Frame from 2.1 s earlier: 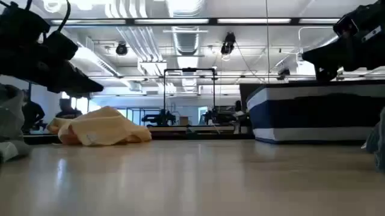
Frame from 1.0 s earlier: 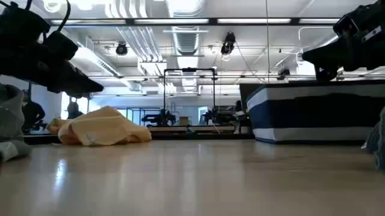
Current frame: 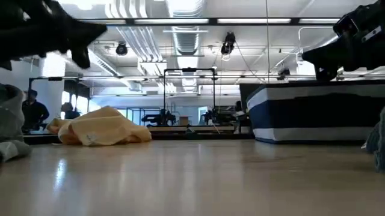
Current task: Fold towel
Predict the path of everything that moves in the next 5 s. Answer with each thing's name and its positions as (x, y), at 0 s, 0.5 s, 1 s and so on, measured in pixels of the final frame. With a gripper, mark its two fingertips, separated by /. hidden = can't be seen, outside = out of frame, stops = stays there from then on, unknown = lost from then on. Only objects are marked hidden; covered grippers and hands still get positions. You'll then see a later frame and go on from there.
grey checked towel: (3, 126) (3, 126) (13, 125) (25, 123) (37, 122) (99, 115) (114, 113) (117, 109) (116, 105) (115, 101) (118, 106)
left gripper: (107, 28)/(88, 68) (92, 32)/(70, 46) (91, 45)/(77, 50) (93, 59)/(91, 62) (96, 74)/(104, 73) (158, 55)/(161, 53) (171, 53)/(167, 53) (176, 48)/(171, 48) (168, 41)/(162, 41) (160, 33)/(153, 33) (127, 41)/(119, 42)
right gripper: (301, 56)/(319, 82) (301, 56)/(319, 82) (301, 56)/(319, 82) (301, 56)/(319, 82) (301, 56)/(319, 82) (301, 56)/(317, 74) (315, 25)/(319, 76) (290, 26)/(297, 62) (262, 65)/(266, 83) (233, 104)/(234, 104) (242, 128)/(232, 109)

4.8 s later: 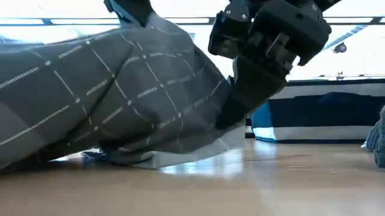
grey checked towel: (114, 99) (123, 117) (132, 123) (122, 108) (111, 93) (114, 87) (113, 84) (125, 82) (153, 69) (159, 90) (168, 108)
left gripper: (155, 29)/(147, 29) (84, 60)/(75, 61) (57, 99)/(48, 93) outside outside outside outside outside outside outside (177, 21)/(173, 23)
right gripper: (217, 128)/(215, 117) (280, 129)/(257, 96) (273, 123)/(256, 84) (285, 109)/(264, 71) (298, 96)/(273, 59) (274, 99)/(253, 65) (208, 166)/(189, 143) (223, 135)/(215, 126) outside outside (256, 12)/(250, 9)

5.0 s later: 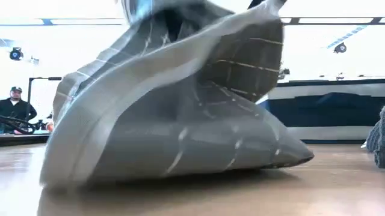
grey checked towel: (168, 108) (205, 119) (220, 126) (220, 129) (223, 133) (229, 141) (214, 151) (200, 151) (199, 154) (197, 161) (196, 162)
left gripper: (177, 21)/(173, 23) (155, 62)/(148, 62) (138, 67)/(130, 70) (126, 69)/(121, 73) (130, 105)/(125, 107) (136, 109)/(130, 117) (79, 125)/(73, 128) (28, 130)/(22, 128) outside outside (54, 135)/(57, 90)
right gripper: (256, 12)/(250, 9) (239, 70)/(235, 68) (232, 77)/(227, 75) (232, 62)/(227, 51) (235, 88)/(236, 67) (240, 107)/(236, 98) (265, 132)/(259, 127) (266, 91)/(237, 91) (283, 105)/(254, 89) (300, 86)/(276, 56) (247, 96)/(233, 81)

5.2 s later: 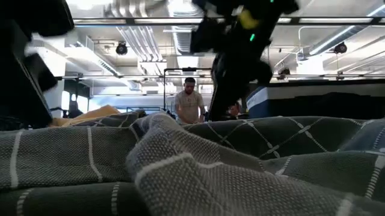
grey checked towel: (196, 162) (196, 162) (196, 156) (196, 157) (196, 157) (194, 157) (189, 155) stops
yellow towel: (100, 128) (100, 128) (100, 128) (100, 128) (100, 128) (98, 128) (94, 127) (93, 126) stops
left gripper: (54, 135)/(57, 90) (33, 141)/(27, 141) (21, 141)/(15, 141) (122, 59)/(81, 58) (154, 122)/(149, 122) (114, 128)/(110, 128) (126, 100)/(119, 98) (128, 97)/(111, 96) (130, 93)/(103, 93) (122, 108)/(82, 108) (108, 137)/(66, 137)
right gripper: (212, 125)/(208, 120) (221, 131)/(217, 129) (246, 96)/(242, 95) (233, 97)/(235, 69) (266, 153)/(261, 147) (276, 149)/(270, 144) (298, 132)/(290, 123) (272, 119)/(268, 107) (245, 106)/(247, 91) (217, 107)/(218, 96) (202, 126)/(199, 124)

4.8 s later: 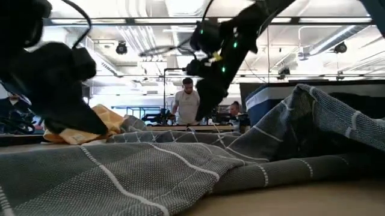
left gripper: (108, 133)/(57, 133) (108, 143)/(78, 143) (39, 141)/(33, 141) (32, 141)/(26, 141) (30, 141)/(24, 141) (30, 141)/(24, 141) (29, 141)/(23, 141) (28, 141)/(22, 141) (39, 135)/(32, 135) (68, 122)/(56, 121) (96, 108)/(81, 106)
right gripper: (199, 121)/(196, 119) (208, 133)/(204, 132) (223, 135)/(217, 135) (214, 125)/(209, 122) (196, 115)/(192, 113) (213, 132)/(208, 130) (217, 135)/(212, 134) (214, 130)/(209, 128) (215, 122)/(210, 119) (227, 123)/(222, 119) (238, 124)/(234, 120)

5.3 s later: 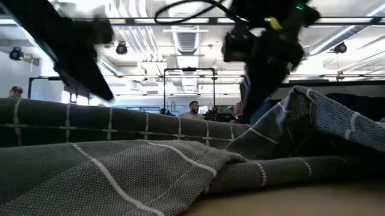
grey checked towel: (185, 151) (186, 152) (188, 155) (189, 155) (192, 157) stops
left gripper: (113, 100)/(96, 97) (93, 131)/(88, 131) (114, 114)/(108, 113) (111, 134)/(106, 134) (106, 137)/(101, 137) (86, 128)/(80, 128) (70, 137)/(60, 138) (89, 86)/(73, 96) (103, 46)/(84, 61) outside outside
right gripper: (245, 125)/(241, 120) (273, 141)/(266, 137) (255, 131)/(249, 122) (255, 138)/(249, 135) (261, 136)/(255, 134) (209, 129)/(204, 125) (215, 129)/(209, 124) (238, 96)/(229, 78) (256, 71)/(245, 41) outside outside

